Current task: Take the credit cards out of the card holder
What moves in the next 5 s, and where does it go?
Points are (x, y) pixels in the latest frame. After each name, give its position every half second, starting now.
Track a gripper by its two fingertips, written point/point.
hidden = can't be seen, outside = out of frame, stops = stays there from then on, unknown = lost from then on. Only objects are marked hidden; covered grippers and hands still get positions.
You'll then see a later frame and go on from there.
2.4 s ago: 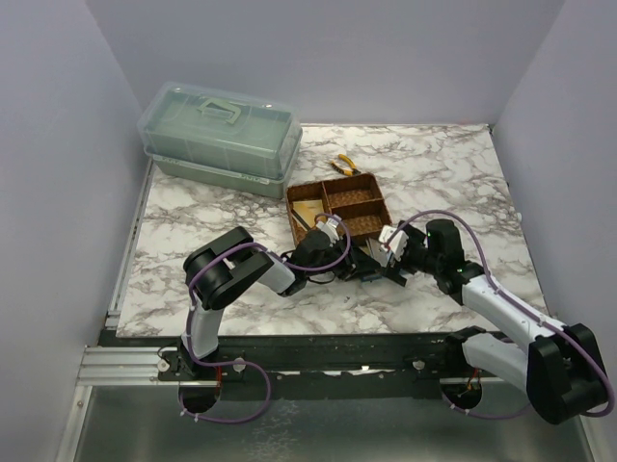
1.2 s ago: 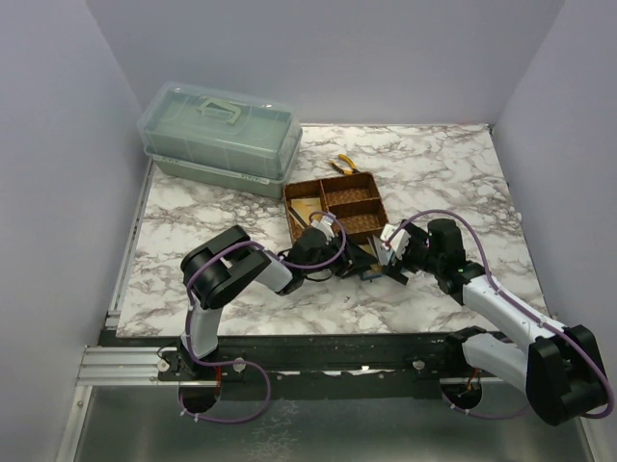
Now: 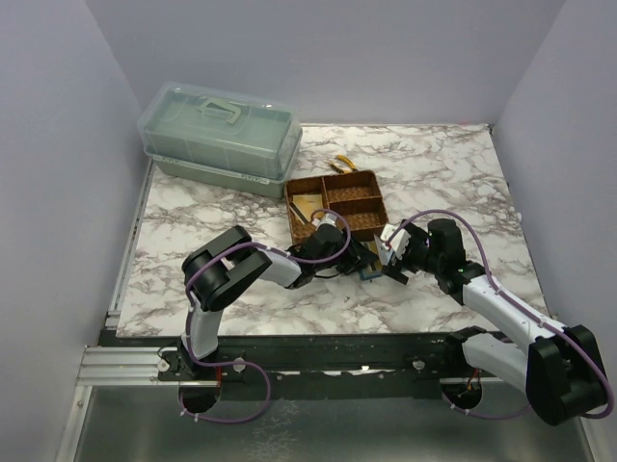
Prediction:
blue card holder: (371, 260) (375, 259) (377, 259) (377, 259) (377, 259) (376, 259) (375, 259) (378, 259) (382, 259) (383, 260) (385, 264)
left gripper: (378, 257)/(369, 266) (377, 255)/(369, 265) (379, 257)/(371, 265) (381, 258)/(372, 266) (382, 259)/(372, 266) (382, 249)/(367, 260) (384, 244)/(367, 259) (384, 246)/(367, 260) (385, 248)/(367, 262) (378, 259)/(371, 264) (378, 264)/(374, 268)
right gripper: (382, 270)/(380, 248) (384, 269)/(388, 248) (385, 269)/(392, 249) (388, 266)/(392, 249) (391, 262)/(389, 249) (389, 264)/(389, 250) (386, 268)/(389, 250) (387, 262)/(393, 245) (389, 256)/(396, 241) stops

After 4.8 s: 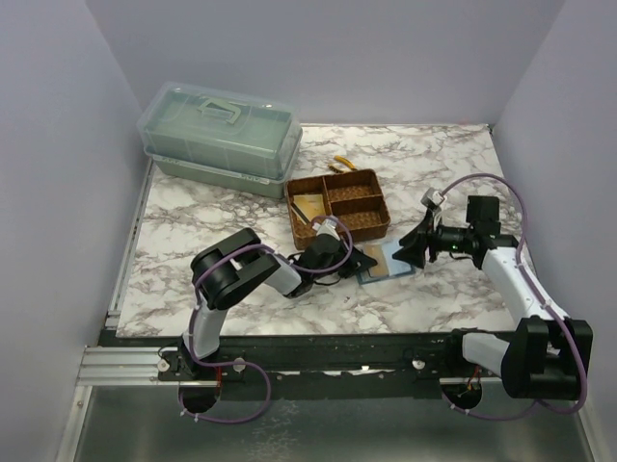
blue card holder: (385, 262) (386, 267) (388, 254) (384, 247) (386, 247) (393, 245) (393, 244) (389, 246) (380, 252) (373, 254) (380, 264)
gold credit card: (376, 261) (379, 266) (380, 256) (381, 249) (385, 249) (391, 247) (393, 246) (394, 245) (397, 243) stops
left gripper: (377, 262)/(372, 266) (380, 269)/(376, 270) (382, 259)/(378, 262) (383, 254)/(379, 256) (387, 253)/(383, 256) (393, 251)/(389, 254) (388, 251)/(384, 254) (380, 252)/(377, 254) (373, 252)/(371, 254) (372, 255)/(369, 258) (375, 266)/(372, 269)
right gripper: (392, 256)/(399, 243) (388, 254)/(390, 246) (386, 254)/(388, 250) (388, 251)/(390, 248) (392, 250)/(394, 245) (394, 250)/(396, 247) (397, 249)/(398, 247) (400, 249)/(401, 247) (402, 249)/(403, 247) stops

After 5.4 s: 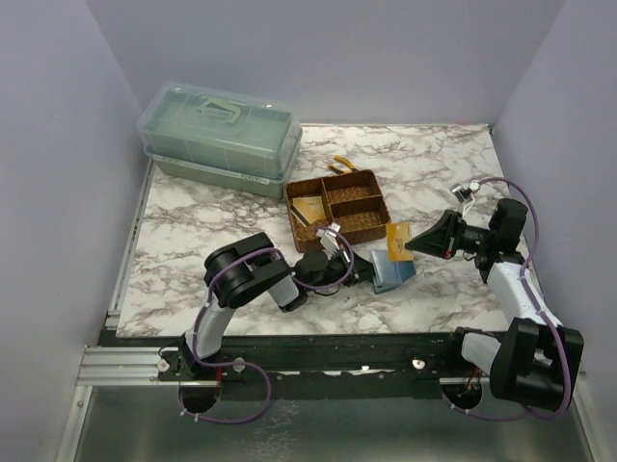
gold credit card: (399, 242) (400, 241) (400, 241) (400, 242) (400, 242) (400, 242) (361, 235) (324, 216) (304, 193) (307, 197) (308, 202)
left gripper: (377, 271)/(374, 275) (377, 270)/(373, 274) (379, 257)/(375, 262) (386, 250)/(382, 255) (394, 247)/(390, 251) (399, 244)/(396, 247) (361, 236)/(358, 239) (325, 216)/(322, 219) (307, 193)/(304, 196) (310, 196)/(307, 199) (310, 202)/(307, 205)

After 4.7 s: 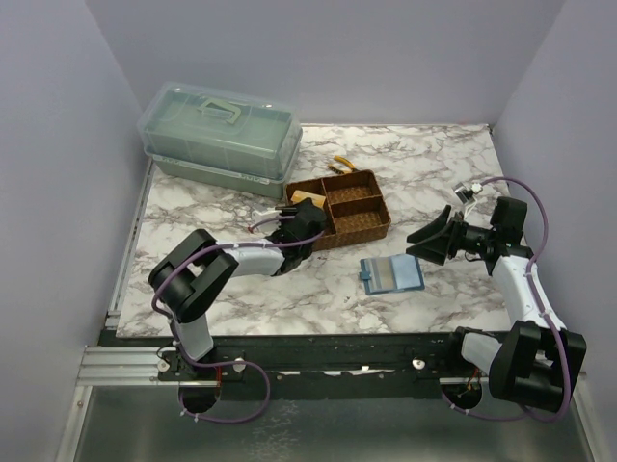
left gripper: (310, 199)/(308, 202) (310, 204)/(307, 207) (314, 195)/(299, 198) (313, 186)/(285, 188) (292, 209)/(283, 226) (289, 221)/(274, 227) (290, 230)/(266, 223) (287, 233)/(260, 220) (283, 228)/(250, 213) (280, 230)/(245, 213) (277, 232)/(239, 214)
right gripper: (406, 251)/(407, 239) (406, 251)/(407, 239) (407, 250)/(408, 238) (407, 250)/(408, 238) (408, 252)/(409, 235) (412, 251)/(417, 232) (415, 249)/(423, 229) (415, 249)/(424, 228) (416, 246)/(426, 227) (418, 243)/(430, 225) (419, 241)/(433, 223)

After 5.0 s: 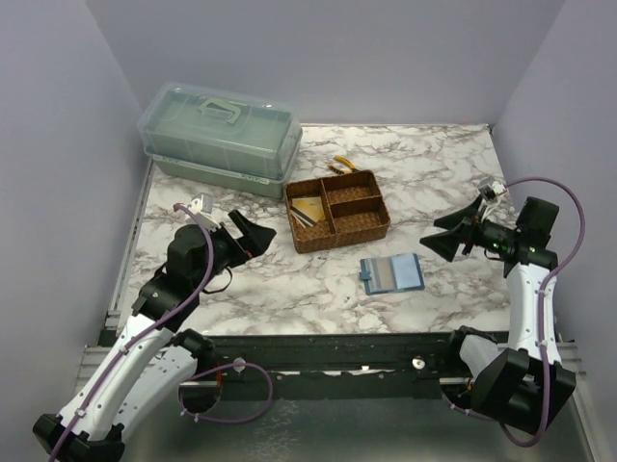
left gripper: (277, 232)/(239, 214) (273, 226)/(237, 206) (268, 221)/(236, 200) (264, 218)/(233, 198) (263, 217)/(230, 198) (263, 217)/(225, 200) (264, 217)/(223, 200) (265, 218)/(223, 201) (265, 216)/(225, 199) (265, 212)/(228, 195) (266, 213)/(228, 195)
right gripper: (419, 241)/(433, 223) (421, 236)/(437, 221) (425, 228)/(443, 215) (428, 220)/(447, 207) (430, 216)/(449, 204) (431, 213)/(450, 203) (431, 212)/(450, 203) (431, 212)/(450, 203) (432, 210)/(452, 203) (436, 203)/(455, 199) (437, 201)/(456, 197)

